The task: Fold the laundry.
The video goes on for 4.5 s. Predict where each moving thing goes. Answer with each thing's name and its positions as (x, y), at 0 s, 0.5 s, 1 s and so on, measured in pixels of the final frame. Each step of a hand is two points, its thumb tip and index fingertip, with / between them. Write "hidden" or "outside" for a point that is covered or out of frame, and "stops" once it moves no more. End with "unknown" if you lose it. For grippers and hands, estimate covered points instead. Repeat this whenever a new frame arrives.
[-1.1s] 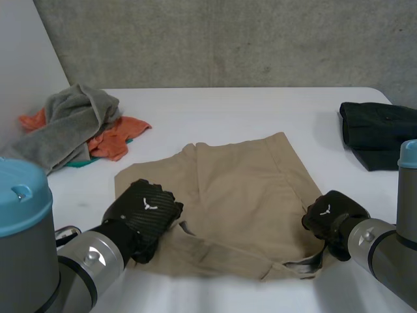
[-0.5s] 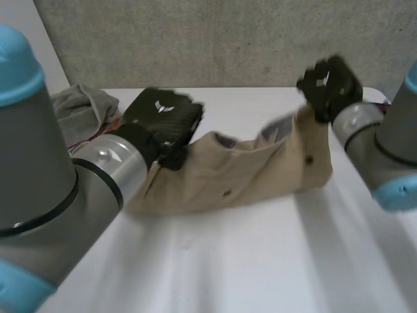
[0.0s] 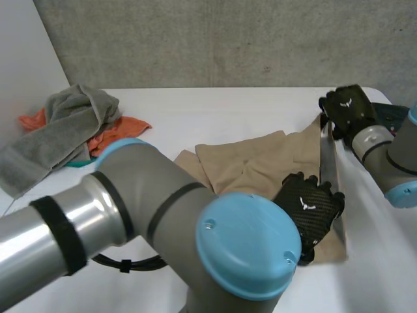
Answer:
khaki shorts: (256, 195) (255, 196) (253, 180) (251, 161) (241, 149) (218, 150) (203, 156) (217, 183) (232, 211) (243, 233)
left robot hand: (325, 233)/(339, 210) (176, 212)/(200, 168) (147, 172)/(167, 132) (148, 126)/(159, 98) (141, 93)/(146, 71) (121, 79)/(123, 56) (107, 82)/(108, 59) (115, 152)/(121, 130) (123, 223)/(135, 201) (129, 279)/(145, 258)
right robot hand: (332, 130)/(323, 115) (367, 187)/(338, 139) (361, 175)/(335, 134) (344, 146)/(328, 122) (333, 129)/(322, 114) (330, 131)/(316, 113) (329, 142)/(312, 123) (336, 189)/(314, 173) (343, 237)/(315, 223) (349, 275)/(317, 263)

